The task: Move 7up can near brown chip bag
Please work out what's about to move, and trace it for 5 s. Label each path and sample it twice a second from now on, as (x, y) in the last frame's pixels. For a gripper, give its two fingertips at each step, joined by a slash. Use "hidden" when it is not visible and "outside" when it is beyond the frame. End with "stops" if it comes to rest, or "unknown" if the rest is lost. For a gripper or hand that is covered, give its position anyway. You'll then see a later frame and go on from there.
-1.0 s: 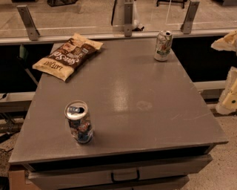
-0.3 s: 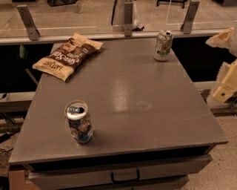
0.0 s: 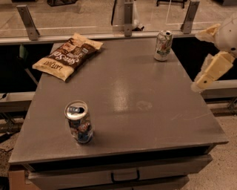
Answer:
silver 7up can: (163, 46) (163, 46) (163, 46) (163, 46) (163, 46) (163, 46) (163, 46) (163, 44) (164, 40) (163, 40) (151, 44)
robot gripper with yellow fingers: (194, 88)/(196, 36) (184, 77)/(191, 30) (174, 70)/(185, 29) (165, 66)/(178, 31) (156, 61)/(171, 32) (153, 56)/(168, 33) (150, 52)/(166, 34) (152, 46)/(161, 37) (156, 41)/(162, 33) (154, 40)/(161, 33) (142, 45)/(150, 37)

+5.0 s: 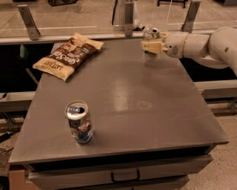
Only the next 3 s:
silver 7up can: (151, 44) (126, 53) (105, 55) (91, 56) (85, 58) (81, 61) (80, 62)
robot gripper with yellow fingers: (142, 45)/(150, 37) (117, 53)/(125, 45) (97, 56)/(104, 46) (82, 57)/(90, 47) (76, 60)/(83, 49) (72, 66)/(79, 50) (72, 73)/(78, 48)

